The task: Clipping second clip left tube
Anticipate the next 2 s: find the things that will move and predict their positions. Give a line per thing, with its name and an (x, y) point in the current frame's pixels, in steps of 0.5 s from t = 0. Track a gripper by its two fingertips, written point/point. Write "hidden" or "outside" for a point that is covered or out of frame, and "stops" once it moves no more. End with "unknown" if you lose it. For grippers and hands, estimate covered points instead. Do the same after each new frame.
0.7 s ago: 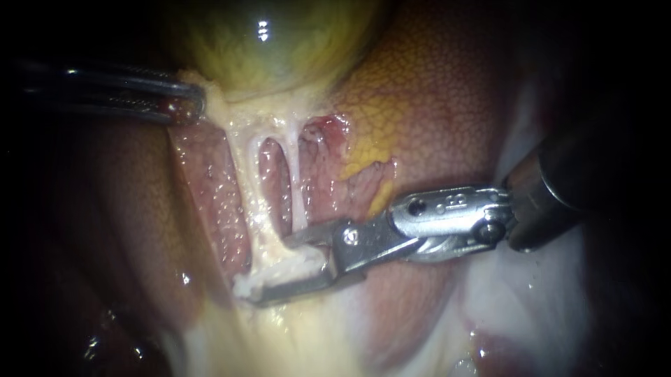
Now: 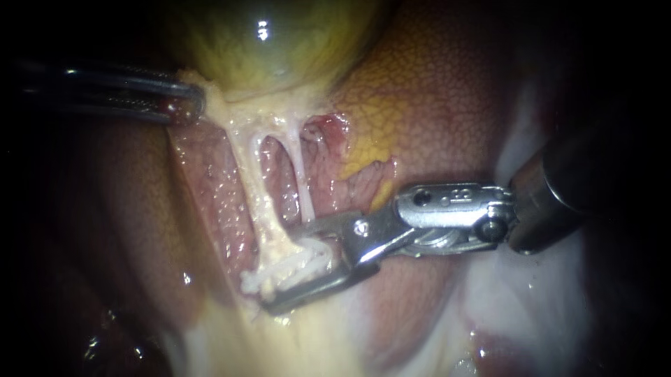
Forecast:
white surgical clip: (287, 262) (287, 242) (275, 245) (267, 262) (263, 254)
right gripper: (258, 247)/(267, 309) (248, 226)/(262, 287) (229, 236)/(250, 296) (219, 257)/(245, 309) (214, 257)/(229, 292)

